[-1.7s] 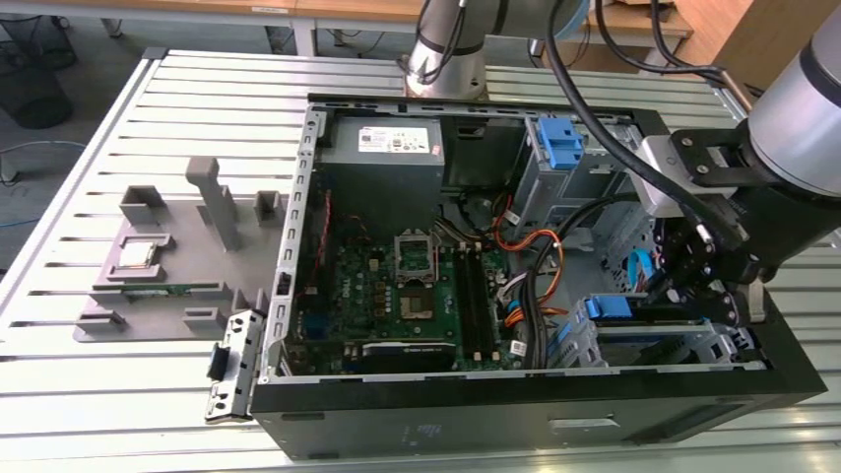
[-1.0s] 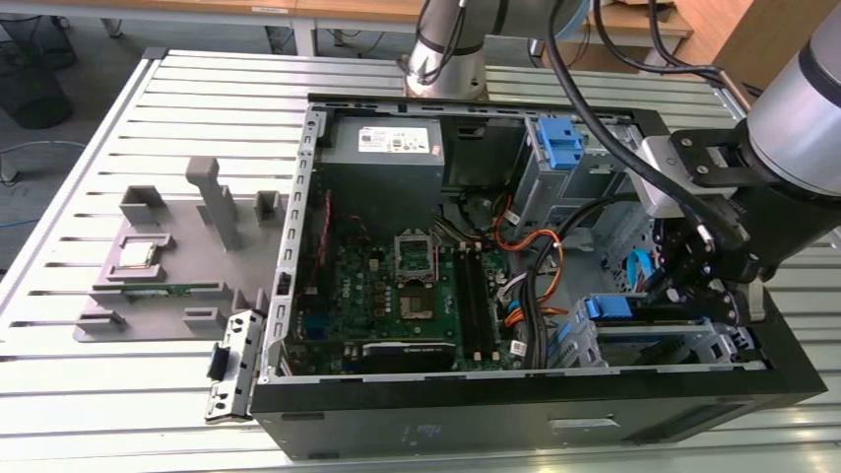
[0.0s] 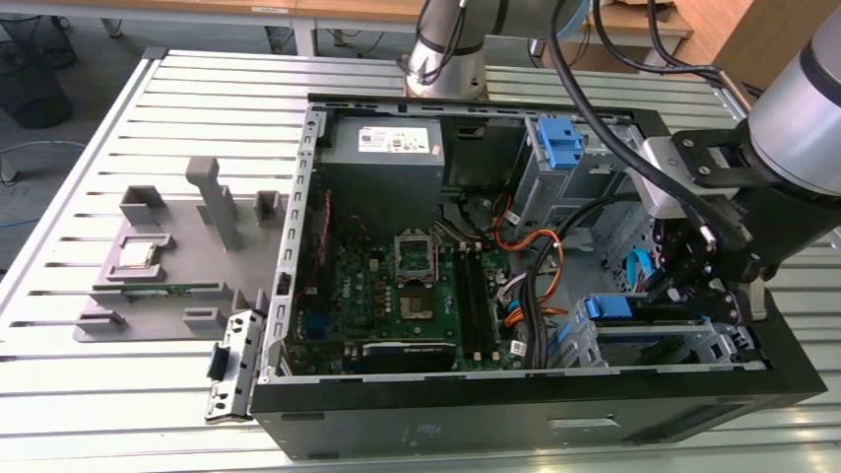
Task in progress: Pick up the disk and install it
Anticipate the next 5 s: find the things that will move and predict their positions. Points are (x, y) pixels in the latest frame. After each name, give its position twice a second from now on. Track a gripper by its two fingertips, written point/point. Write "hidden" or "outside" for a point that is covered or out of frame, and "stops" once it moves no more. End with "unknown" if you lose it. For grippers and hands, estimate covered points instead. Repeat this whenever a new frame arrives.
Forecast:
gripper: (660, 293)/(663, 299) (660, 293)/(663, 299) (660, 293)/(662, 300) (660, 294)/(662, 300) (658, 296)/(661, 302) (657, 297)/(660, 303) (656, 297)/(659, 304) (656, 297)/(659, 304) (653, 290)/(662, 311) (658, 285)/(667, 306) (667, 275)/(677, 297)

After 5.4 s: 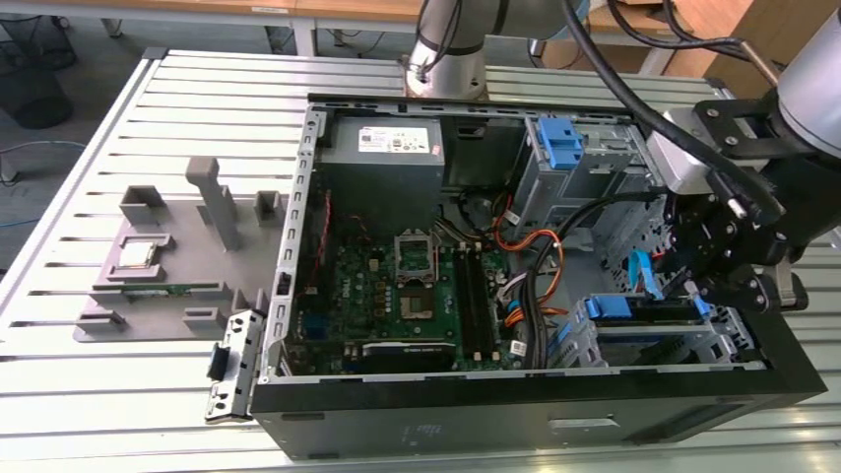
gripper: (669, 273)/(679, 294) (667, 273)/(677, 294) (652, 274)/(662, 295) (652, 274)/(661, 295) (663, 274)/(672, 295) (668, 273)/(677, 295) (671, 270)/(680, 291) stops

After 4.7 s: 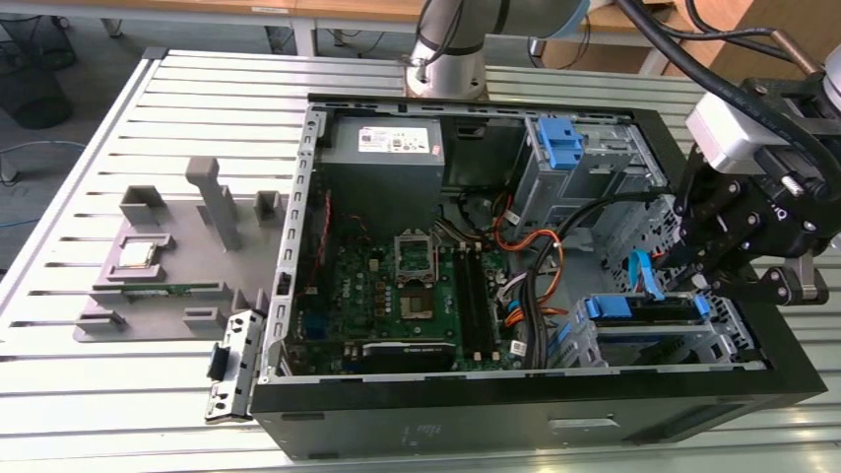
gripper: (673, 267)/(683, 289) (673, 266)/(683, 288) (671, 263)/(681, 284) (668, 258)/(677, 279) (665, 254)/(674, 274) (663, 250)/(672, 270) (664, 249)/(673, 269) (671, 249)/(680, 269) (682, 248)/(691, 268) (694, 247)/(703, 267) (704, 246)/(715, 266)

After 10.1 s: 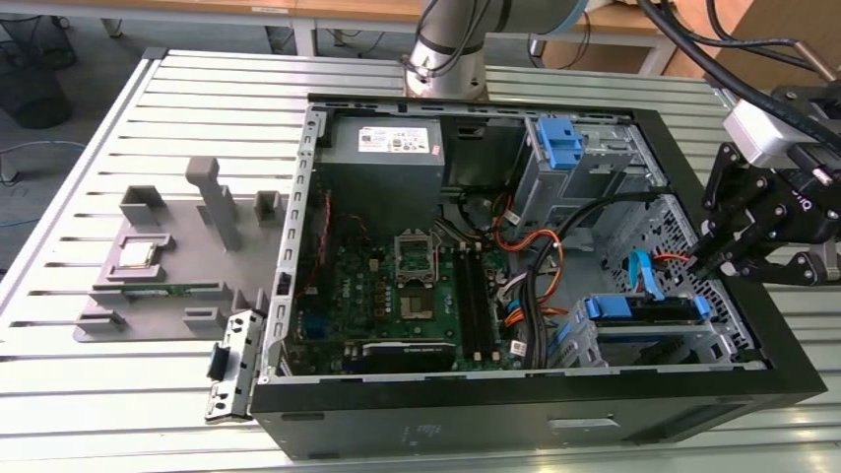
gripper: (702, 258)/(713, 278) (702, 258)/(713, 278) (705, 262)/(710, 273) (705, 263)/(710, 273) (706, 265)/(709, 271) (705, 265)/(709, 271) (695, 265)/(698, 272) (697, 273)/(701, 279) (702, 282)/(705, 288) (701, 287)/(705, 294) (704, 292)/(707, 299)

